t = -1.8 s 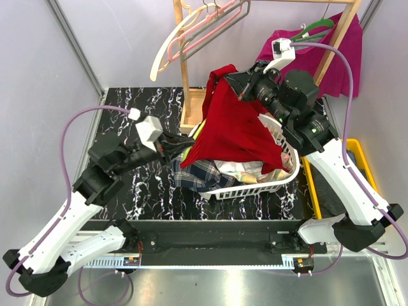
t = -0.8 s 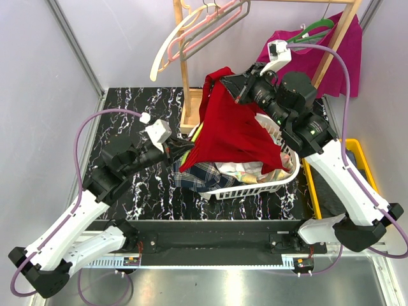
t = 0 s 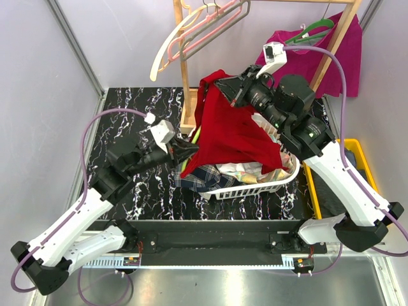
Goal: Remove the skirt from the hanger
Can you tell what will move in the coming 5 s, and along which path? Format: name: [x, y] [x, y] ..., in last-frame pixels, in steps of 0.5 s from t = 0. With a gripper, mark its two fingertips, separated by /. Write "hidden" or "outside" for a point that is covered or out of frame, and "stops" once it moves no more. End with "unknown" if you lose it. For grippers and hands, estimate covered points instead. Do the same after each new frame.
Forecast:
red skirt: [229, 129] [231, 126] [230, 124] [230, 123] [231, 123] [228, 127] [223, 133] [222, 135] stops
lime green hanger: [203, 126] [204, 128] [202, 125] [203, 120] [204, 116] [200, 124] [198, 131] [195, 130] [193, 132] stops
robot's left gripper: [200, 148]/[200, 148] [205, 153]/[205, 153] [199, 146]/[199, 146] [195, 137]/[202, 146] [193, 130]/[202, 142] [188, 125]/[199, 143] [187, 135]/[195, 152] [174, 125]/[185, 137] [174, 119]/[183, 129] [181, 127]/[189, 137] [185, 145]/[189, 151]

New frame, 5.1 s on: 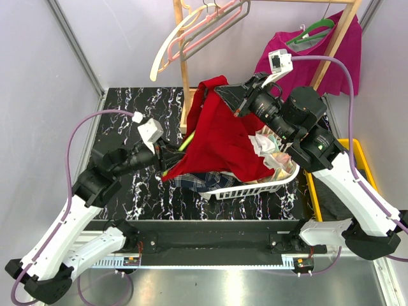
red skirt: [222, 136] [222, 134] [227, 128] [224, 138] [229, 137] [231, 137] [230, 141] [219, 143] [213, 144] [208, 141] [211, 132]
lime green hanger: [196, 134] [200, 133] hidden [213, 122] [209, 124] [208, 130] [209, 138] [200, 136] [192, 139] [184, 138] [185, 133]
robot's left gripper: [187, 150]/[189, 154] [189, 151]/[190, 153] [197, 132]/[199, 134] [200, 127]/[201, 129] [192, 128]/[194, 131] [179, 138]/[181, 140] [191, 144]/[192, 146] [165, 146]/[167, 149] [164, 155]/[165, 157] [156, 145]/[157, 147] [152, 139]/[154, 142]
robot's right gripper: [218, 87]/[218, 87] [218, 88]/[218, 88] [215, 85]/[215, 85] [198, 123]/[198, 123] [257, 98]/[257, 98] [244, 85]/[244, 85] [235, 99]/[235, 99] [252, 89]/[252, 89] [233, 89]/[245, 95] [279, 99]/[297, 104] [261, 88]/[265, 100]

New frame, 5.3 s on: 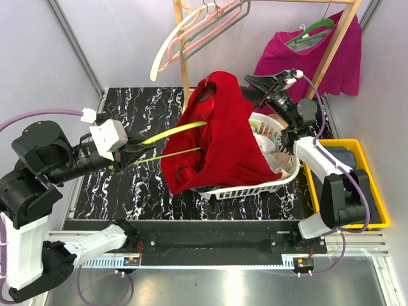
red skirt: [217, 140] [215, 139] [215, 137] [214, 135] [223, 127] [259, 116] [296, 106] [253, 134] [243, 153] [244, 150] [244, 149]
lime green hanger: [189, 140] [187, 138] [187, 136] [188, 135] [188, 135] [184, 135] [181, 136] [179, 55] [194, 67] [193, 109] [211, 145]
robot's left gripper: [155, 140]/[157, 143] [154, 139]/[156, 142] [155, 137]/[157, 140] [155, 136]/[157, 139] [155, 139]/[157, 142] [152, 155]/[153, 158] [145, 142]/[147, 145] [149, 60]/[152, 62] [167, 77]/[170, 79] [145, 120]/[147, 123] [170, 150]/[170, 153]
robot's right gripper: [246, 77]/[239, 88] [249, 92]/[238, 101] [250, 91]/[240, 96] [234, 97]/[234, 97] [283, 20]/[283, 20] outside outside [242, 81]/[242, 81] [218, 123]/[236, 122] [269, 106]/[291, 76] [265, 138]/[278, 98]

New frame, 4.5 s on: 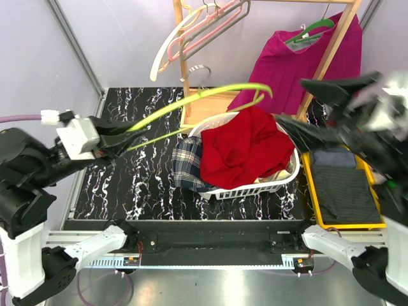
lime green hanger: [193, 113] [213, 148] [220, 160] [220, 159] [221, 153] [229, 126] [237, 99] [243, 74] [242, 54] [249, 45] [259, 40]
robot's left gripper: [147, 122]/[149, 125] [171, 151]/[171, 154] [176, 150]/[176, 154] [175, 150]/[175, 153] [177, 146]/[177, 149] [160, 110]/[174, 143] [122, 103]/[149, 130] [119, 104]/[147, 131] [118, 111]/[146, 137] [112, 116]/[141, 142] [113, 117]/[141, 142]
robot's right gripper: [275, 111]/[297, 78] [261, 138]/[272, 99] [238, 148]/[240, 119] [246, 158]/[244, 131] [236, 147]/[236, 138] [242, 126]/[242, 126] [252, 80]/[252, 80] [250, 49]/[250, 49] [247, 31]/[247, 31] [264, 14]/[264, 14] [270, 17]/[270, 17]

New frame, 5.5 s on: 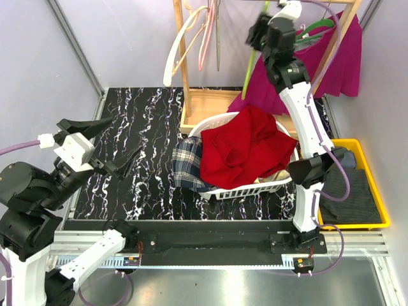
red skirt: [244, 149] [244, 149] [244, 149] [244, 149] [244, 149] [242, 154] [241, 161] [203, 160] [172, 164] stops
lime green hanger: [257, 48] [255, 85] hidden hidden hidden [269, 110] stops
white laundry basket with clothes: [243, 156] [243, 156] [243, 156] [243, 156] [243, 156] [243, 156] [241, 161] [202, 160] [173, 164] stops
robot's left gripper: [116, 118]/[143, 143] [118, 118]/[145, 144] [129, 124]/[153, 151] [161, 126]/[178, 148] [186, 138]/[199, 159] [199, 148]/[208, 170] [195, 150]/[202, 172] [151, 149]/[160, 170] [117, 146]/[133, 165] [112, 116]/[138, 134] [116, 124]/[141, 142]
robot's right gripper: [251, 30]/[263, 34] [244, 52]/[269, 57] [256, 45]/[283, 51] [236, 65]/[258, 69] [258, 119]/[279, 122] [257, 140]/[275, 144] [247, 158]/[265, 160] [211, 159]/[229, 158] [192, 157]/[213, 153] [226, 123]/[247, 124] [235, 104]/[247, 109]

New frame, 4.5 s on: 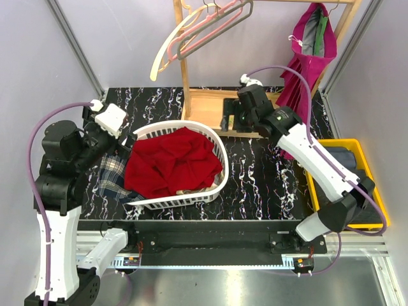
lime green hanger: [269, 110] [269, 110] [269, 110] [269, 110] [269, 110] [268, 109] [261, 103] [250, 93] [229, 88] [223, 81] [184, 73]
robot's left gripper: [112, 116]/[137, 134] [116, 123]/[141, 141] [119, 125]/[143, 143] [119, 125]/[143, 142] [122, 128]/[145, 145] [121, 128]/[145, 145] [121, 128]/[145, 146] [125, 130]/[148, 150] [159, 116]/[169, 121] [173, 118]/[173, 108] [189, 105]/[181, 97]
robot's right gripper: [223, 125]/[245, 126] [236, 106]/[248, 110] [239, 104]/[250, 109] [240, 113]/[251, 118] [242, 110]/[251, 114] [247, 110]/[247, 110] [243, 104]/[243, 104] [245, 71]/[245, 71] [225, 104]/[225, 104] [230, 92]/[230, 92] [181, 88]/[181, 88]

